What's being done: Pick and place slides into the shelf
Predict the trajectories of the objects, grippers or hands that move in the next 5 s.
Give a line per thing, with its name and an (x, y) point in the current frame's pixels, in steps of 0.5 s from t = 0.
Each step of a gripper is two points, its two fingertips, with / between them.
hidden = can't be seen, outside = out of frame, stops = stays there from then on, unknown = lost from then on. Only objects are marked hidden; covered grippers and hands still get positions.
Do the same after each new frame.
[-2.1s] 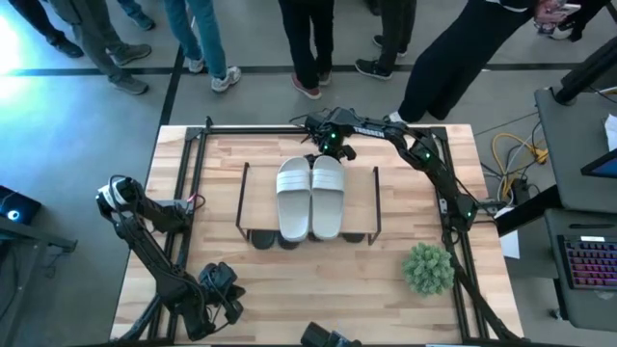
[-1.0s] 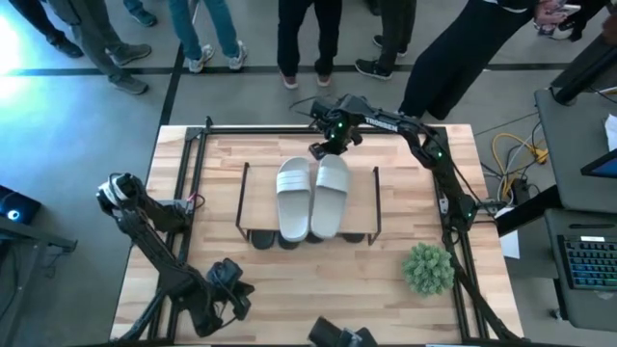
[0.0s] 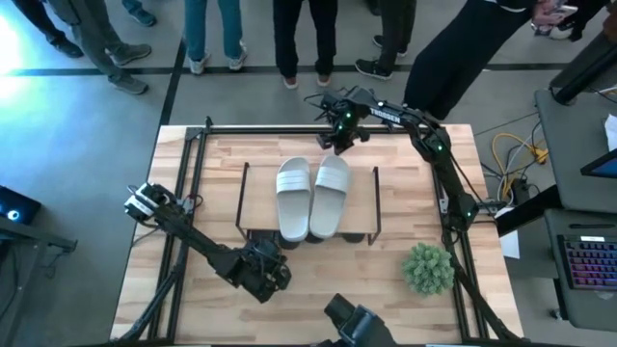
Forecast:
robot's left gripper: (286, 258)/(287, 259) (287, 257)/(288, 258) (287, 257)/(288, 258) (287, 257)/(288, 258) (287, 257)/(288, 258) (288, 258)/(289, 258) (293, 262)/(294, 263) (295, 268)/(295, 268) (281, 299)/(281, 300) (275, 306)/(275, 307) (267, 299)/(268, 300)
robot's right gripper: (336, 154)/(336, 154) (334, 160)/(334, 160) (329, 170)/(329, 170) (324, 176)/(324, 176) (325, 179)/(325, 179) (328, 165)/(328, 165) (341, 133)/(341, 133) (357, 119)/(357, 119) (384, 209)/(384, 209) (362, 262)/(362, 262) (351, 254)/(351, 254)

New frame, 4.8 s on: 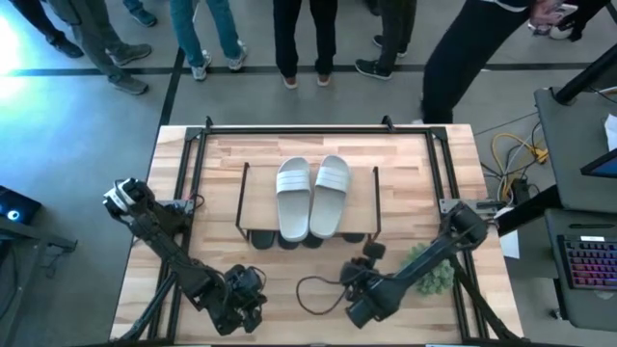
robot's left gripper: (267, 301)/(267, 302) (269, 294)/(269, 295) (260, 293)/(260, 294) (257, 295)/(257, 296) (254, 292)/(254, 293) stops
robot's right gripper: (353, 259)/(353, 259) (349, 248)/(349, 248) (356, 230)/(356, 230) (353, 226)/(353, 226) (356, 234)/(356, 234) (350, 241)/(350, 241) (347, 239)/(347, 239) (355, 235)/(355, 235) (348, 241)/(348, 241) (348, 238)/(348, 238) (318, 243)/(318, 243)

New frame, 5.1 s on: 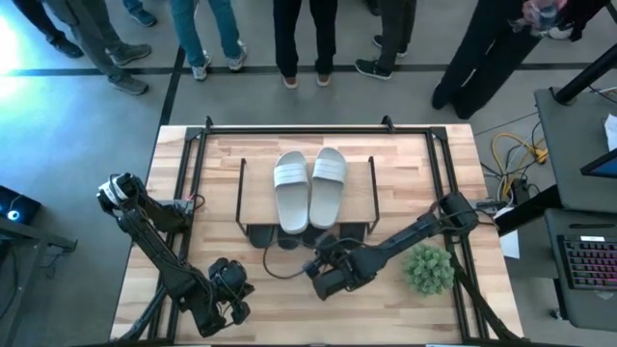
robot's left gripper: (254, 290)/(254, 291) (254, 288)/(255, 289) (254, 288)/(255, 289) (254, 289)/(255, 289) (255, 289)/(255, 290) (255, 290)/(255, 291) (254, 291)/(255, 292) (254, 292)/(254, 293) (254, 292)/(255, 293) (261, 267)/(261, 268) (239, 199)/(239, 200)
robot's right gripper: (316, 240)/(316, 240) (313, 242)/(313, 242) (323, 240)/(323, 240) (323, 238)/(323, 238) (324, 238)/(324, 238) (309, 239)/(309, 239) (324, 235)/(324, 235) (329, 239)/(329, 239) (321, 244)/(321, 244) (328, 233)/(328, 233) (387, 184)/(387, 184)

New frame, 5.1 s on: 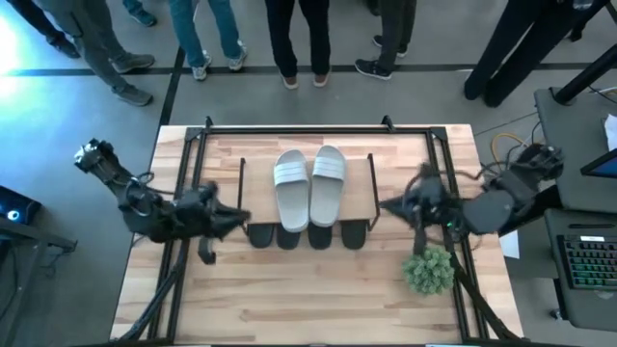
robot's left gripper: (246, 209)/(246, 210) (284, 191)/(284, 192) (271, 181)/(272, 181) (271, 193)/(272, 193) (276, 184)/(277, 185) (271, 187)/(272, 188) (273, 193)/(274, 194) (274, 193)/(275, 194) (279, 198)/(280, 198) (277, 200)/(277, 201) (257, 188)/(257, 188)
robot's right gripper: (379, 198)/(379, 198) (363, 188)/(363, 188) (360, 167)/(360, 167) (356, 165)/(356, 165) (356, 171)/(356, 171) (347, 145)/(347, 145) (332, 141)/(332, 141) (330, 150)/(330, 150) (330, 143)/(330, 143) (332, 143)/(332, 143) (354, 179)/(354, 179)

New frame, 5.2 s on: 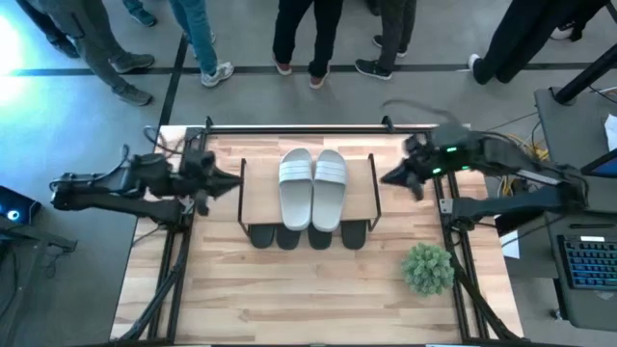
robot's left gripper: (244, 180)/(244, 181) (234, 190)/(233, 192) (224, 197)/(224, 198) (234, 207)/(233, 208) (241, 215)/(241, 216) stops
robot's right gripper: (379, 183)/(379, 183) (408, 193)/(407, 193) (412, 208)/(412, 208) (407, 211)/(407, 211) (402, 215)/(402, 215) (399, 217)/(399, 217) stops

